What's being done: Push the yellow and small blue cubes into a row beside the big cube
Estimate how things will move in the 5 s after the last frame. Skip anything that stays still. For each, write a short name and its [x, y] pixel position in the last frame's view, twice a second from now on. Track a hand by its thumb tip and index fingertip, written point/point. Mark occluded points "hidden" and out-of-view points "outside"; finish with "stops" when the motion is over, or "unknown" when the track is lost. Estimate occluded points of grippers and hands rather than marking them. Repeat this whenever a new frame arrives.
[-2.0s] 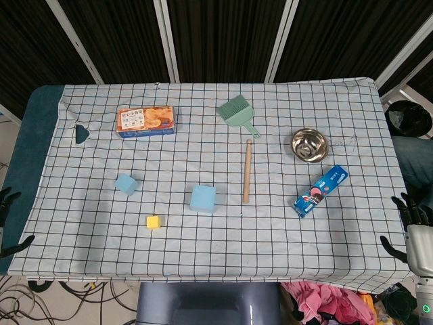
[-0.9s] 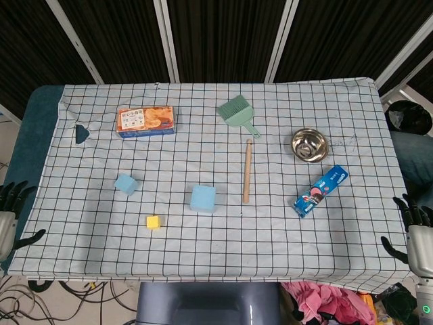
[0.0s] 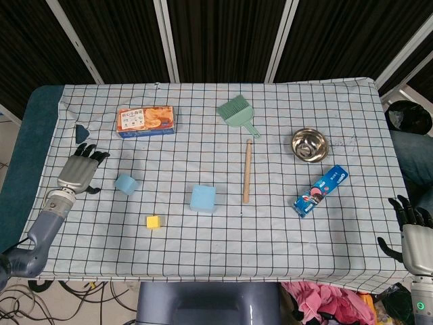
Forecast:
small blue cube: [127, 184] [127, 184] [129, 183] [130, 182] [132, 181] [143, 181] [152, 186] [168, 188] [175, 194] [180, 196] [184, 197]
left robot hand: [99, 190]/[109, 155] [119, 191]/[131, 167] [124, 190]/[134, 170] [122, 188]/[132, 170] [124, 187]/[133, 170] [135, 187]/[143, 169] [143, 192]/[150, 172] [159, 195]/[166, 174] [167, 201]/[173, 179] [173, 203]/[179, 181] [176, 204]/[182, 182]
right robot hand: [379, 238]/[389, 198] [379, 238]/[389, 198] [380, 238]/[390, 198] [380, 237]/[392, 198] [380, 236]/[392, 197] [381, 236]/[395, 197] [384, 236]/[398, 196] [385, 236]/[399, 196] [387, 236]/[402, 196] [389, 235]/[404, 196] [390, 235]/[406, 196]

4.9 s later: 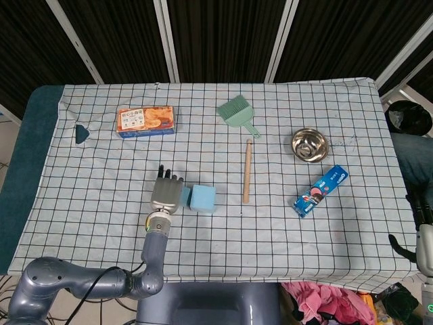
left robot hand: [176, 204]/[181, 182] [178, 204]/[184, 182] [179, 206]/[185, 183] [176, 208]/[182, 180] [170, 208]/[175, 177] [127, 212]/[130, 185] [127, 227]/[131, 206] [142, 231]/[147, 211] [151, 231]/[156, 213] [154, 227]/[158, 209] [152, 225]/[155, 209]

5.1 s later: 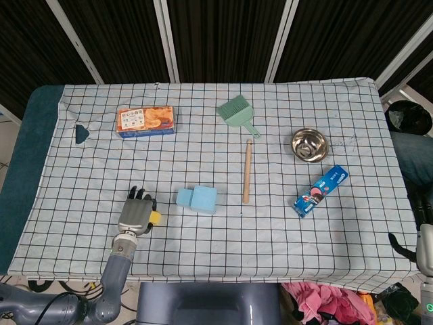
yellow cube: [155, 217] [154, 214] [155, 186] [161, 187] [167, 191] [171, 193] stops
left robot hand: [151, 224]/[154, 209] [152, 221]/[155, 207] [153, 193]/[156, 179] [159, 194]/[162, 179] [165, 199]/[167, 184] [169, 201]/[171, 186] [172, 201]/[174, 186] stops
right robot hand: [390, 234]/[408, 194] [390, 234]/[408, 194] [390, 234]/[409, 194] [391, 234]/[412, 194] [392, 234]/[413, 194] [392, 234]/[413, 194] [393, 233]/[415, 194] [394, 233]/[417, 194] stops

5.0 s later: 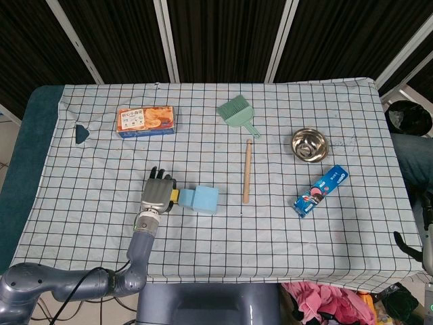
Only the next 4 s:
left robot hand: [172, 202]/[175, 188] [173, 203]/[176, 189] [173, 206]/[177, 186] [162, 207]/[168, 182] [145, 208]/[151, 183] [154, 216]/[161, 191] [162, 217]/[169, 193] [157, 214]/[164, 189] [123, 205]/[127, 174]

